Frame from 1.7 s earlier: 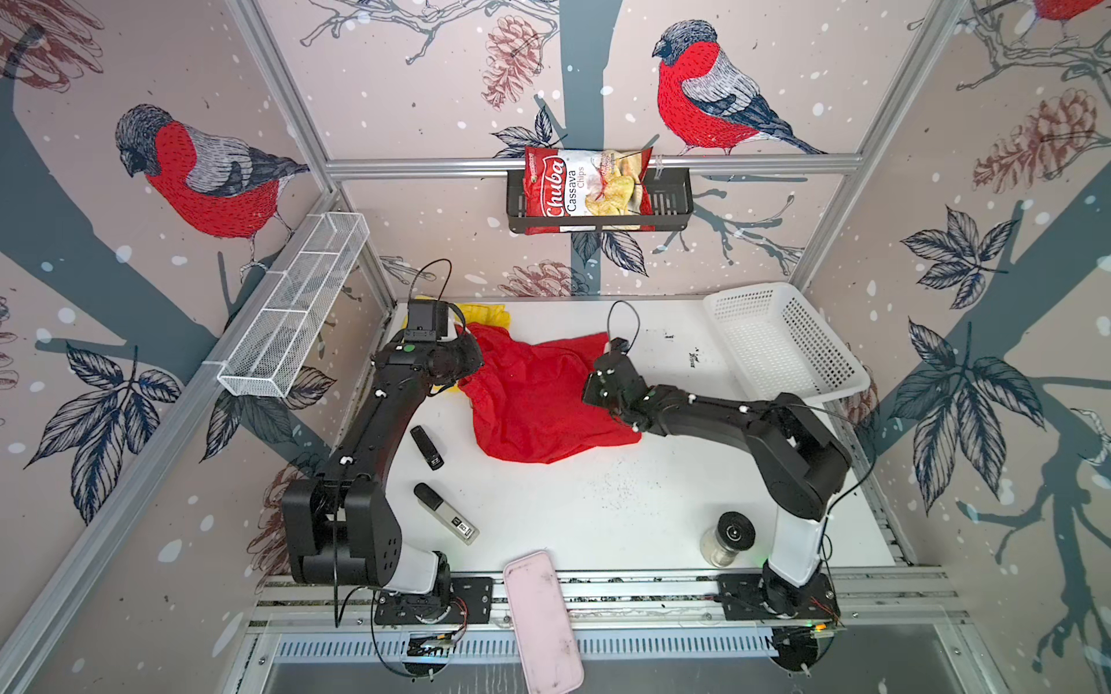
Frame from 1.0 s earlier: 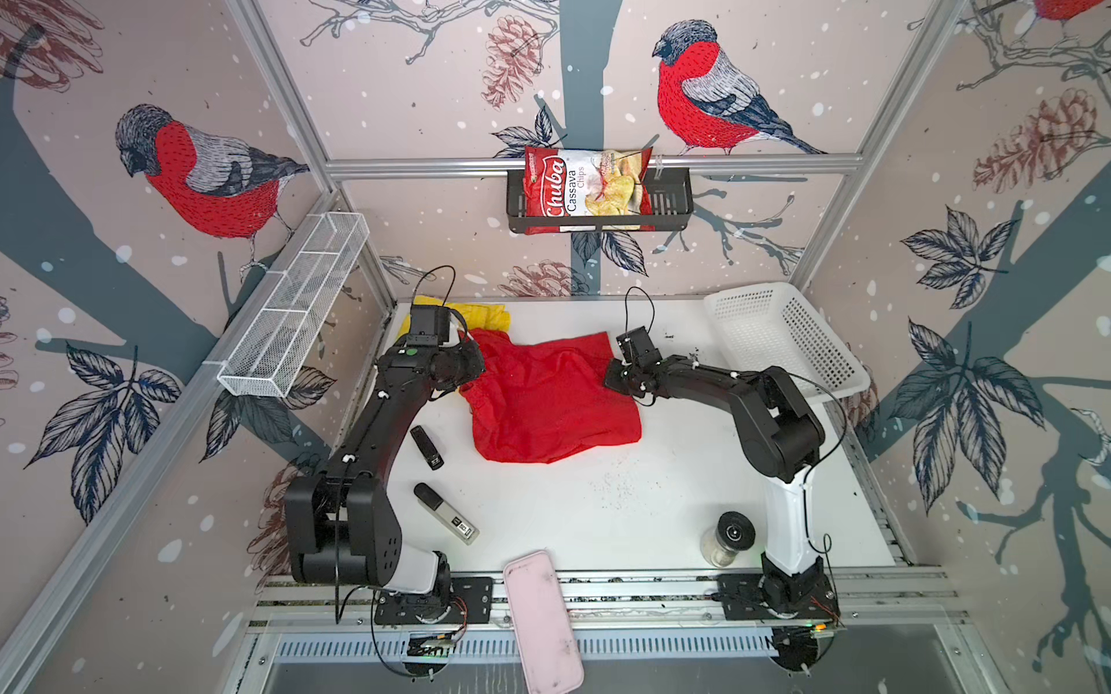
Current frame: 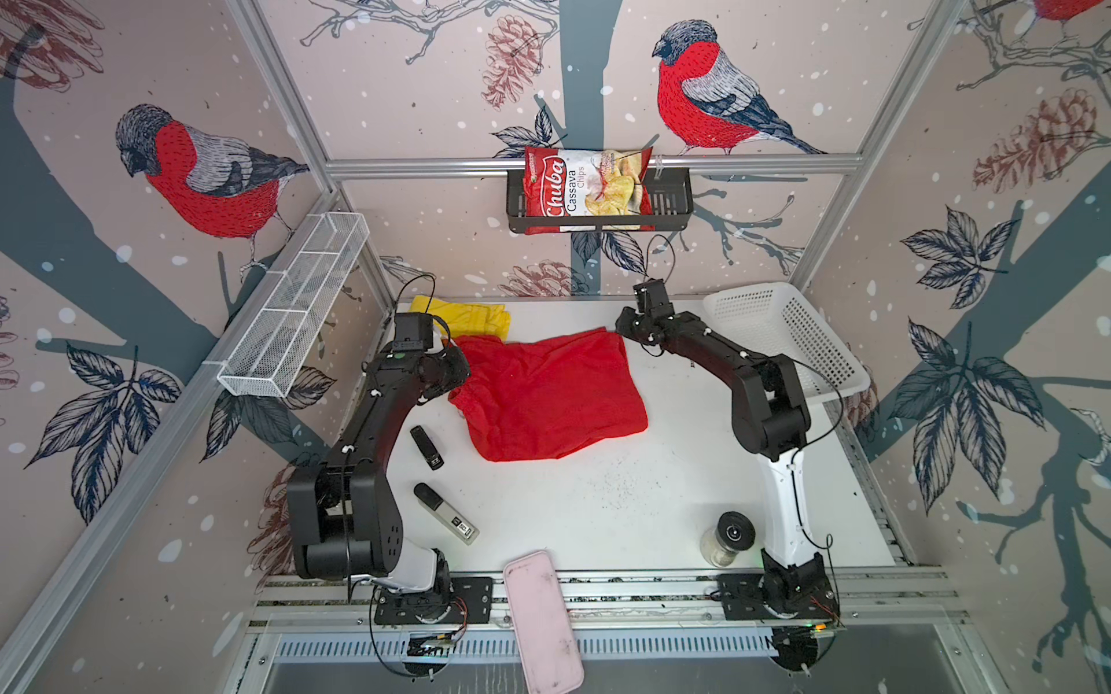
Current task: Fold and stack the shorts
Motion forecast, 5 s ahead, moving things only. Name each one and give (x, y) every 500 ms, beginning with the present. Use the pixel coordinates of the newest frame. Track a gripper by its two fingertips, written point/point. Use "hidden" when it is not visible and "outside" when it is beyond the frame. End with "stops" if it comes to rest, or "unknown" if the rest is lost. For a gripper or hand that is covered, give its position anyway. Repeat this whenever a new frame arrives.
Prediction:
red shorts: (549, 394) (547, 394) (547, 391) (547, 389) (544, 380) (547, 380) (553, 382) (558, 385) (564, 387) stops
jar with black lid: (727, 538) (716, 533) (712, 531) (712, 531) (696, 527) (687, 523) stops
robot's left gripper: (463, 374)/(466, 372) (459, 370)/(462, 369) (463, 370)/(465, 369) (463, 370)/(466, 369) (464, 373)/(467, 371) (470, 373)/(473, 371) (465, 366)/(468, 364) (481, 367)/(484, 365) (498, 350)/(501, 348) (502, 352)/(505, 350) (509, 350)/(512, 349)
robot's right gripper: (615, 323)/(630, 328) (546, 351)/(546, 351) (555, 334)/(556, 334) (539, 344)/(539, 344) (533, 352)/(533, 352) (542, 336)/(542, 336) (603, 360)/(603, 360) (619, 398)/(619, 398) (658, 419)/(658, 419) (581, 374)/(582, 374) (554, 379)/(554, 379)

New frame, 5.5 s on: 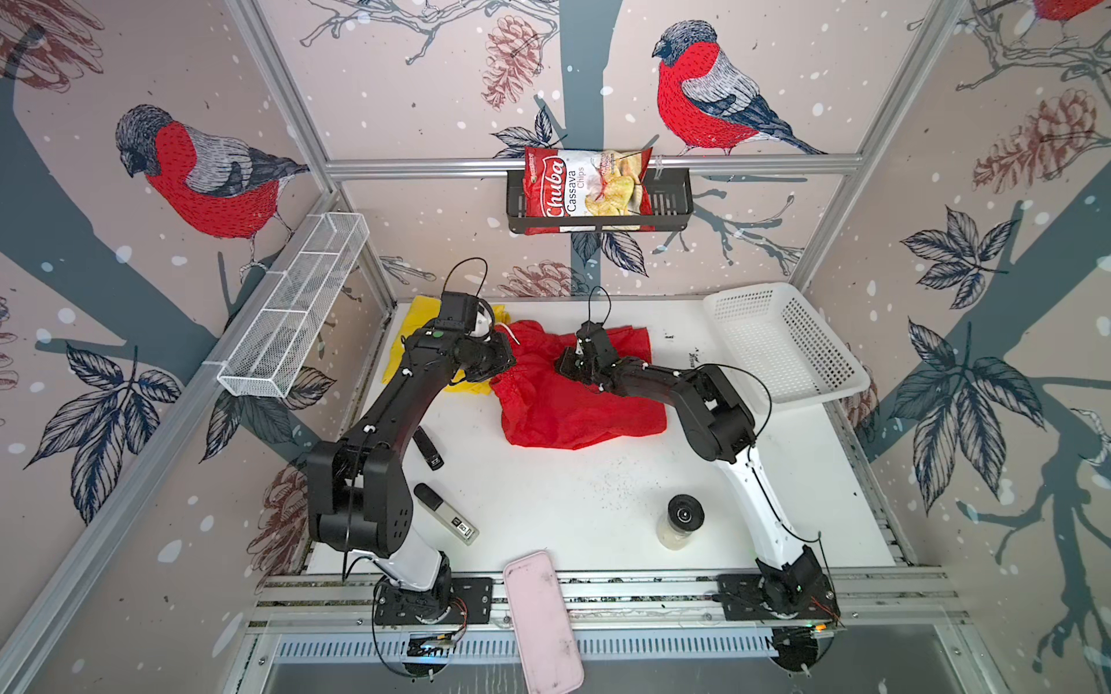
red shorts: (575, 383) (571, 373) (580, 375) (593, 380) (597, 380) (597, 382) (597, 380) (597, 379) (603, 376) (616, 371) (620, 370)
robot's left gripper: (512, 362)/(515, 361) (507, 326)/(510, 324) (535, 328)/(538, 327) (601, 348)/(605, 345) (615, 372)/(634, 363) (632, 324)/(651, 311) (539, 396)/(559, 384) (527, 421)/(549, 410) (540, 411)/(541, 411) (543, 411)/(544, 411) (552, 363)/(556, 362)
robot's right gripper: (554, 363)/(554, 363) (619, 394)/(619, 394) (640, 423)/(640, 423) (636, 421)/(636, 421) (636, 423)/(636, 424) (661, 432)/(661, 432) (649, 363)/(658, 367) (618, 358)/(635, 362) (643, 343)/(644, 343) (653, 340)/(669, 345) (643, 348)/(669, 352)

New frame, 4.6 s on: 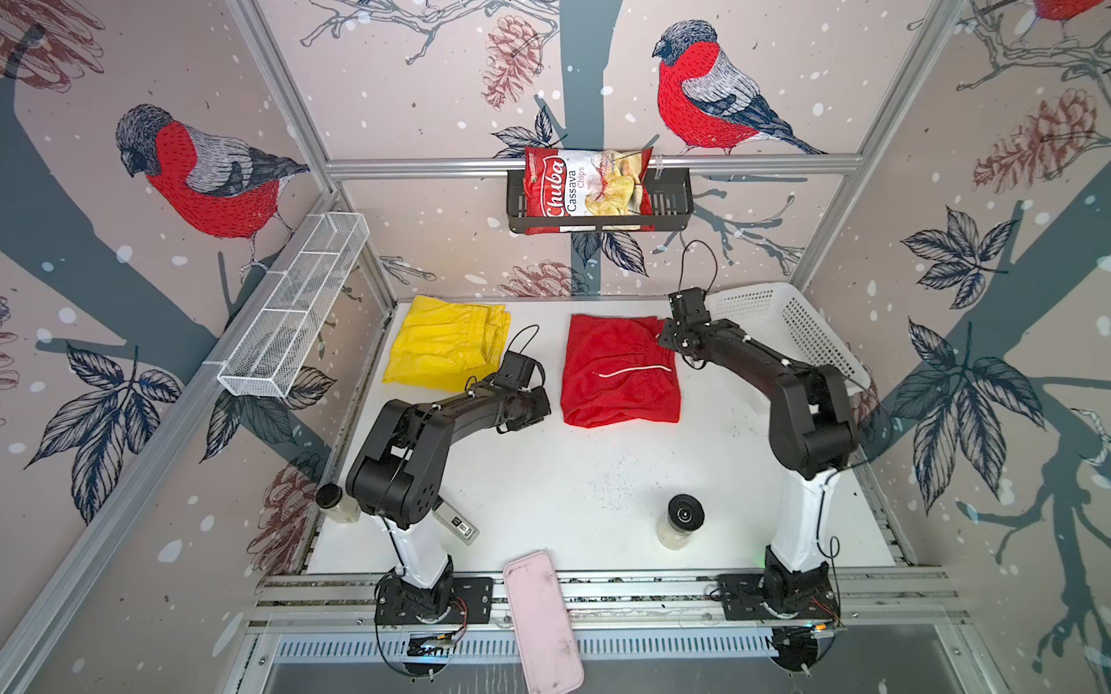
red shorts: (620, 370) (620, 370) (620, 370) (620, 377) (625, 378) (630, 380) (635, 381) (637, 380) (636, 375) (569, 350) (512, 340)
robot's left gripper: (542, 412)/(543, 412) (562, 343)/(570, 339) (590, 341)/(597, 337) (577, 353)/(584, 349) (572, 355)/(579, 351) (573, 348)/(582, 343) (559, 371)/(572, 363) (574, 391)/(591, 384) (593, 356)/(594, 355) (536, 315)/(537, 314) (485, 296)/(486, 296)
robot's right gripper: (663, 334)/(684, 341) (630, 371)/(655, 374) (639, 417)/(650, 419) (648, 377)/(660, 380) (647, 388)/(654, 390) (655, 395)/(668, 399) (670, 372)/(689, 378) (689, 383)/(712, 393) (699, 393)/(722, 405) (697, 394)/(719, 405) (693, 400)/(713, 410)

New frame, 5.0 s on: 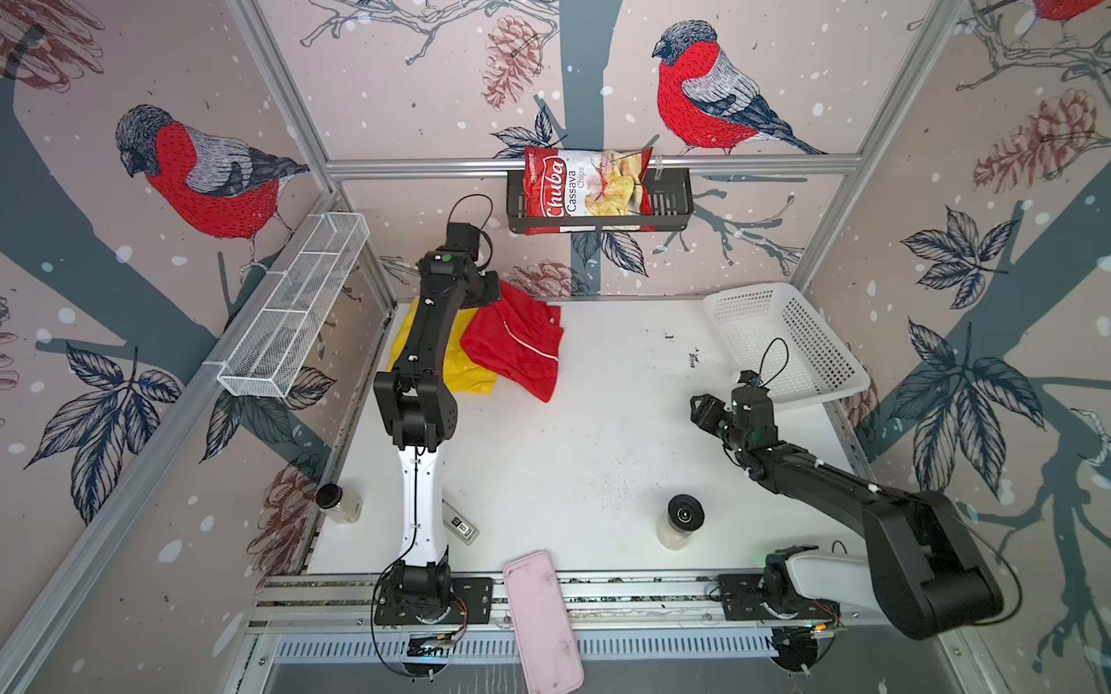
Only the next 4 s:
red shorts: (514, 340) (489, 342) (465, 343) (455, 344) stops
robot's left gripper: (489, 298)/(490, 298) (462, 286)/(463, 286) (407, 322)/(410, 321) (394, 332)/(414, 325) (416, 343)/(422, 340) (405, 335)/(424, 327) (403, 354)/(445, 335) (414, 392)/(455, 382) (410, 412)/(452, 400)
robot's right gripper: (693, 399)/(714, 410) (686, 400)/(705, 411) (684, 402)/(702, 413) (683, 402)/(702, 412) (689, 397)/(707, 407) (711, 369)/(735, 382) (746, 338)/(785, 357) (750, 358)/(798, 370) (743, 396)/(787, 407)

